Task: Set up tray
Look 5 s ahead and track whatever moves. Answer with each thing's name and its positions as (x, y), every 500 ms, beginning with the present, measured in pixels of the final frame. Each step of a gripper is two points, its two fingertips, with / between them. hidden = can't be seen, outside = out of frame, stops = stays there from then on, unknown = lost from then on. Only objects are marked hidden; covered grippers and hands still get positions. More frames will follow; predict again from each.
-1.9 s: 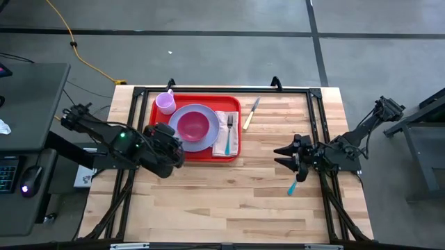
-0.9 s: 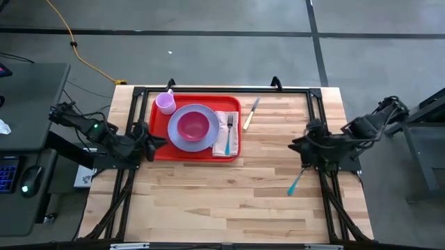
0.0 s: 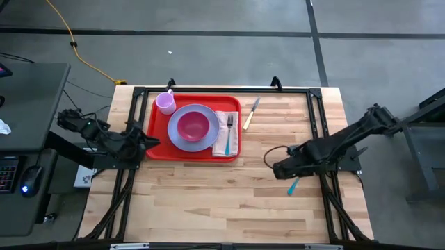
spoon with teal handle: (299, 177) (299, 177) (299, 177) (299, 177) (299, 177) (298, 176) (296, 175) (289, 172) (271, 156) (252, 145) (233, 135)
robot's right gripper: (289, 176)/(298, 175) (296, 176)/(305, 176) (298, 176)/(307, 176) (296, 173)/(305, 174) (297, 172)/(305, 173) (295, 173)/(300, 174) (295, 173)/(297, 174) (291, 170)/(291, 170) (269, 154)/(269, 154) (252, 136)/(252, 136) (232, 133)/(232, 133)

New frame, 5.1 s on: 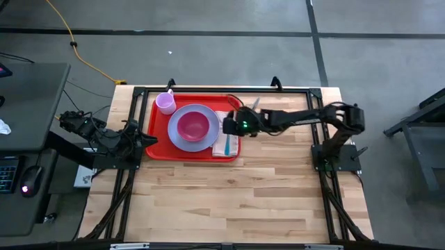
robot's right gripper: (227, 131)/(227, 131) (224, 125)/(224, 125) (221, 130)/(221, 130) (222, 128)/(222, 128) (221, 130)/(221, 130) (220, 131)/(220, 131) (220, 130)/(220, 130) (220, 129)/(220, 129) (216, 127)/(220, 128) (216, 124)/(220, 124) (231, 113)/(235, 113)

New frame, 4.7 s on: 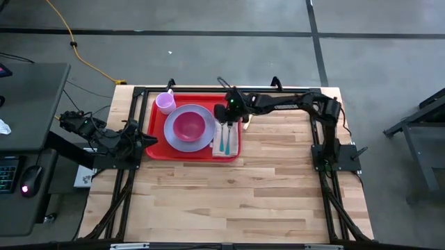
robot's right gripper: (218, 119)/(221, 120) (243, 111)/(247, 111) (250, 107)/(255, 107) (250, 110)/(255, 110) (248, 114)/(252, 114) (247, 116)/(251, 117) (249, 115)/(253, 116) (252, 115)/(253, 115) (253, 116)/(254, 116) (254, 118)/(254, 118) (246, 119)/(246, 119)

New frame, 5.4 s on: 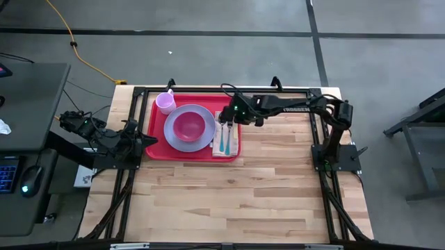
knife with cream handle: (236, 120) (236, 125) (235, 127) (235, 128) stops
robot's left gripper: (157, 139)/(158, 141) (157, 139)/(158, 141) (157, 139)/(158, 141) (158, 133)/(159, 135) (157, 127)/(158, 130) (166, 141)/(166, 144) (166, 144)/(166, 147) stops
robot's right gripper: (234, 121)/(235, 121) (234, 124)/(235, 124) (233, 130)/(234, 131) (233, 132)/(233, 132) (234, 131)/(234, 131) (233, 133)/(234, 133) (234, 133)/(235, 133) (233, 133)/(235, 134) (231, 133)/(235, 134) (231, 130)/(235, 130) (237, 118)/(240, 118)

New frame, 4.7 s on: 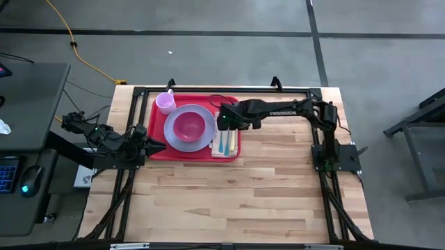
robot's left gripper: (166, 145)/(166, 148) (166, 145)/(166, 148) (166, 146)/(166, 148) (165, 147)/(165, 151) (164, 150)/(163, 155) (163, 155)/(160, 160) (163, 154)/(160, 159) (166, 157)/(164, 161) (167, 157)/(165, 161) (170, 158)/(168, 163) (171, 159)/(169, 164)
robot's right gripper: (233, 127)/(236, 127) (240, 111)/(244, 110) (251, 113)/(255, 111) (254, 106)/(258, 103) (264, 100)/(268, 97) (276, 102)/(280, 100) (279, 116)/(282, 113) (286, 123)/(289, 121) (286, 127)/(288, 125) (282, 133)/(283, 131) (281, 136)/(282, 133)

